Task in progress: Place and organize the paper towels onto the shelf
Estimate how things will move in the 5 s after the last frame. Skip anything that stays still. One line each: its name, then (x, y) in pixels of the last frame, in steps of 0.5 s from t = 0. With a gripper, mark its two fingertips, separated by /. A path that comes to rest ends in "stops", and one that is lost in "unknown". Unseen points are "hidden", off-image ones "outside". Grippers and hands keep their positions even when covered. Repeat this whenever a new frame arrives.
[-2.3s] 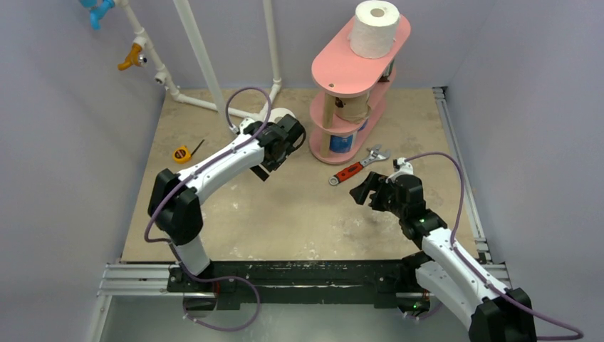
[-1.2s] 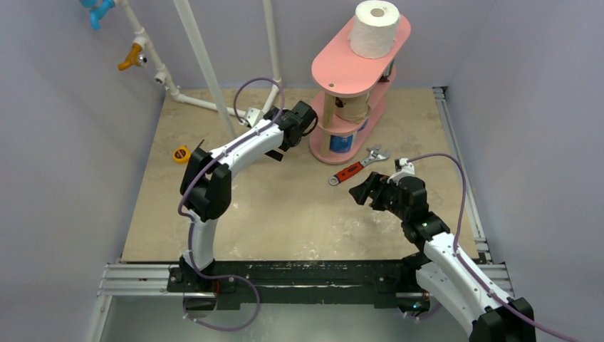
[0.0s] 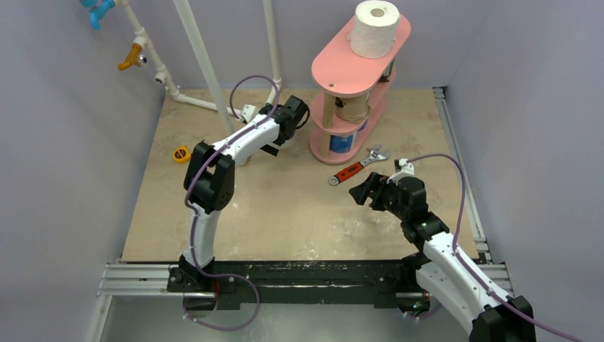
white paper towel roll: (281, 130) (281, 130) (281, 130) (281, 131) (282, 133) (283, 139) (287, 152) (289, 172) (295, 197) (300, 209) (303, 208)
robot's left gripper: (269, 147)/(280, 123) (270, 140)/(280, 117) (270, 144)/(280, 121) (269, 144)/(278, 123) (273, 136)/(277, 126) (271, 143)/(276, 133) (274, 152)/(281, 142) (271, 174)/(281, 166) (277, 198)/(289, 197) (292, 201)/(304, 202) (286, 196)/(311, 197)

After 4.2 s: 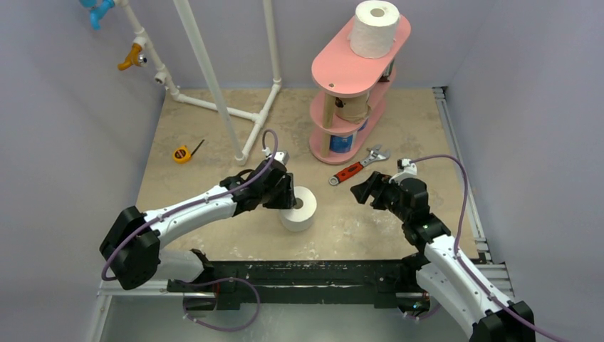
white paper towel roll: (298, 209) (302, 208) (305, 208) (308, 208) (309, 208) (309, 208) (309, 208) (309, 208) (310, 210) (309, 208) (305, 189)
robot's left gripper: (284, 202)/(295, 202) (291, 199)/(311, 201) (269, 187)/(294, 184) (230, 206)/(256, 197) (225, 213)/(251, 203) (225, 217)/(251, 207) (226, 219)/(252, 209) stops
robot's right gripper: (352, 188)/(370, 191) (350, 191)/(370, 196) (349, 188)/(369, 195) (337, 179)/(361, 181) (317, 196)/(341, 197) (311, 200)/(333, 200) (311, 200)/(328, 200) (313, 202)/(324, 202) (313, 202)/(323, 202) (315, 201)/(326, 201) (314, 179)/(325, 181)

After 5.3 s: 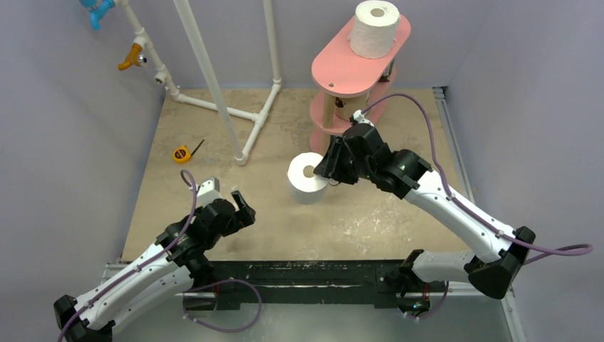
white paper towel roll: (309, 178) (308, 141) (332, 118) (343, 102) (350, 88) (356, 76) (356, 71) (355, 66) (352, 62) stops
robot's left gripper: (228, 221)/(253, 211) (228, 223)/(253, 212) (232, 225)/(256, 215) (233, 227)/(257, 217) (233, 227)/(257, 217) (233, 227)/(257, 217) (233, 230)/(257, 220) stops
robot's right gripper: (317, 170)/(328, 173) (321, 132)/(333, 136) (353, 105)/(363, 114) (360, 104)/(369, 114) (368, 85)/(377, 96) (371, 72)/(379, 84) (372, 67)/(380, 79) (372, 61)/(379, 74) (370, 56)/(377, 69) stops

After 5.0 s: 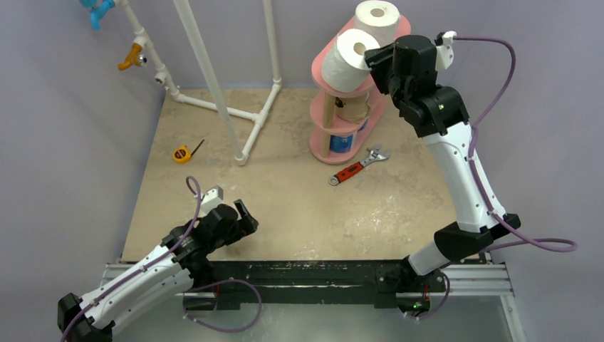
robot's right gripper: (370, 53)/(376, 66) (370, 53)/(376, 65) (370, 53)/(376, 66) (369, 52)/(376, 66) (366, 49)/(377, 72) (364, 50)/(379, 78) (388, 40)/(406, 69) (355, 96)/(388, 106) (346, 101)/(381, 105) (331, 102)/(366, 103) (325, 96)/(360, 98)

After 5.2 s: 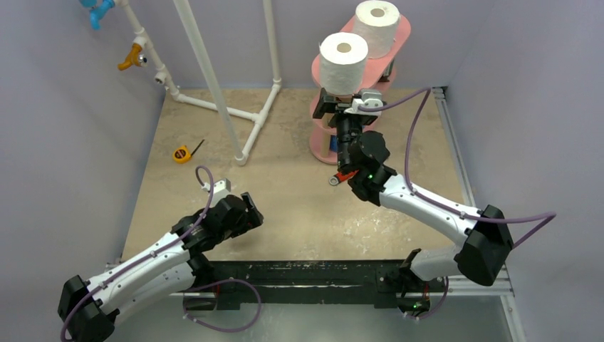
white paper towel roll: (343, 63) (346, 60) (350, 56) (351, 54) stops
robot's left gripper: (237, 226)/(261, 216) (237, 226)/(261, 216) (238, 226)/(261, 216) (238, 226)/(261, 216) (238, 226)/(261, 216) (238, 226)/(261, 216) (238, 226)/(261, 216) (238, 225)/(262, 215) (238, 224)/(262, 214) (232, 221)/(258, 210) (211, 207)/(239, 195)
robot's right gripper: (323, 88)/(360, 91) (332, 81)/(368, 87) (341, 77)/(376, 85) (345, 75)/(380, 83) (348, 73)/(382, 82) (347, 72)/(381, 81) (346, 72)/(380, 81) (353, 76)/(387, 84) (344, 109)/(381, 111) (358, 144)/(390, 150) (380, 149)/(408, 165)

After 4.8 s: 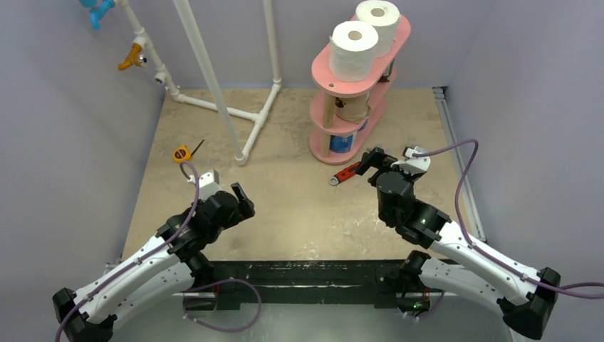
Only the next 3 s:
robot's left gripper: (225, 214)/(251, 203) (194, 193)/(223, 182) (187, 178)/(217, 170) (171, 168)/(200, 157) (191, 164)/(219, 161) (195, 156)/(222, 155) (196, 156)/(223, 155)
robot's right gripper: (366, 152)/(395, 164) (393, 147)/(418, 165) (401, 164)/(428, 178) (381, 152)/(410, 155) (393, 145)/(421, 153) stops

